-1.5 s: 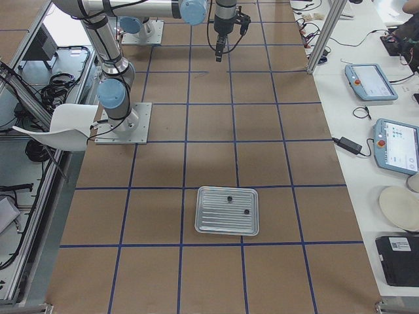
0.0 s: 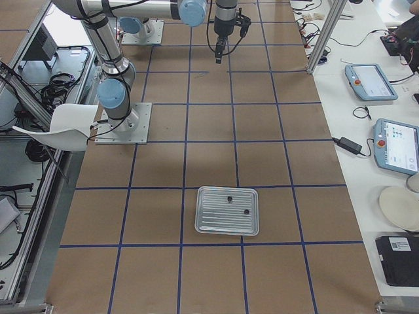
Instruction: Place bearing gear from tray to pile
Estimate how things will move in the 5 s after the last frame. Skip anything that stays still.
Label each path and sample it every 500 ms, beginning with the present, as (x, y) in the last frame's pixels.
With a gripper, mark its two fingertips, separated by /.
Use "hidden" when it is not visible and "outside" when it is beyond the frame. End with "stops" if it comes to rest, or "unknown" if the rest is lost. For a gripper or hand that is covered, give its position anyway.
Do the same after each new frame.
small black bearing gear: (230, 199) (230, 199) (230, 199) (230, 199) (230, 199) (230, 199) (230, 199) (230, 199) (230, 195) (231, 190) (232, 185)
robot's right gripper: (223, 51)/(218, 64) (224, 63)/(220, 77) (227, 91)/(227, 108) (236, 140)/(241, 158) (235, 169)/(245, 187) (231, 183)/(242, 199) (229, 190)/(238, 203) (227, 192)/(236, 204) (228, 198)/(231, 202) (227, 194)/(230, 198) (235, 163)/(237, 167)

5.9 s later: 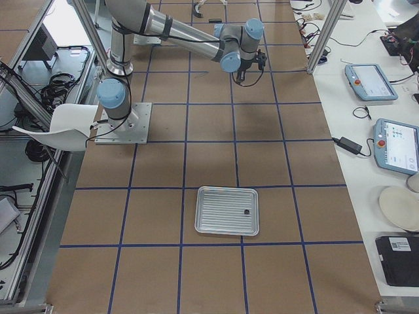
robot's left gripper: outside outside outside outside/(223, 3) (220, 17)/(220, 25) (214, 39)/(215, 48) (211, 55)/(212, 65) (212, 60)/(212, 70) (212, 64)/(212, 69) (218, 56)/(219, 60) (225, 33)/(225, 36)
robot's right gripper: (239, 82)/(239, 85) (223, 68)/(223, 71) (211, 62)/(210, 65) (210, 60)/(209, 65) (224, 60)/(221, 72) (237, 88)/(234, 102) (241, 119)/(236, 135) (242, 149)/(241, 165) (249, 175)/(253, 193) (245, 191)/(249, 209) (245, 200)/(247, 214)

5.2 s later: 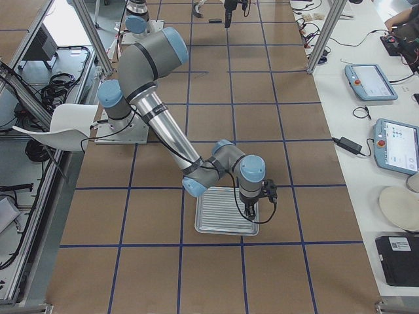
small black bearing gear: (246, 212) (246, 212) (248, 204) (250, 192) (250, 174) (239, 134) (228, 93) hidden hidden hidden hidden
robot's left gripper: (225, 25)/(225, 28) (221, 10)/(221, 13) (218, 10)/(218, 12) (218, 6)/(218, 11) outside/(222, 5) outside outside outside outside outside (219, 6)/(219, 15)
robot's right gripper: (246, 203)/(249, 217) (246, 205)/(248, 218) (246, 210)/(247, 215) (246, 206)/(248, 211) (250, 166)/(251, 171) (241, 122)/(240, 126) (231, 87)/(230, 90) (215, 67)/(214, 70) (210, 62)/(209, 65) (216, 58)/(212, 66) (228, 61)/(223, 73)

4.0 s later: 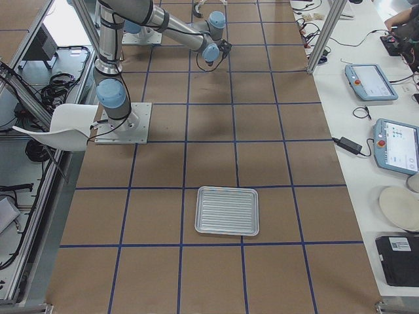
robot's left gripper: outside outside (219, 5)/(219, 13) (216, 36)/(217, 46) (210, 54)/(211, 64) (210, 61)/(211, 70) (211, 66)/(211, 69) (220, 53)/(221, 55) (225, 24)/(225, 26) (220, 9)/(220, 11) (220, 7)/(220, 9)
robot's right gripper: (211, 62)/(209, 65) (215, 58)/(211, 66) (228, 61)/(223, 73) (222, 59)/(218, 72) (214, 50)/(210, 63) (215, 55)/(212, 68) (220, 54)/(217, 67) (220, 49)/(216, 62) (220, 47)/(216, 60) (217, 45)/(213, 59) (216, 46)/(213, 59)

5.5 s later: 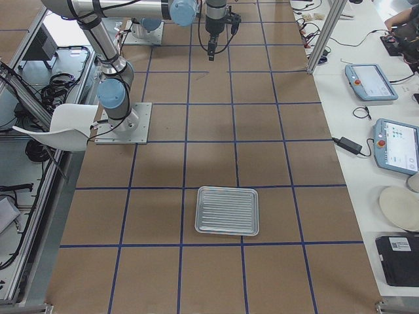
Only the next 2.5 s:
robot's left gripper: (220, 8)/(220, 11) (219, 1)/(218, 8) outside/(221, 0) outside outside outside

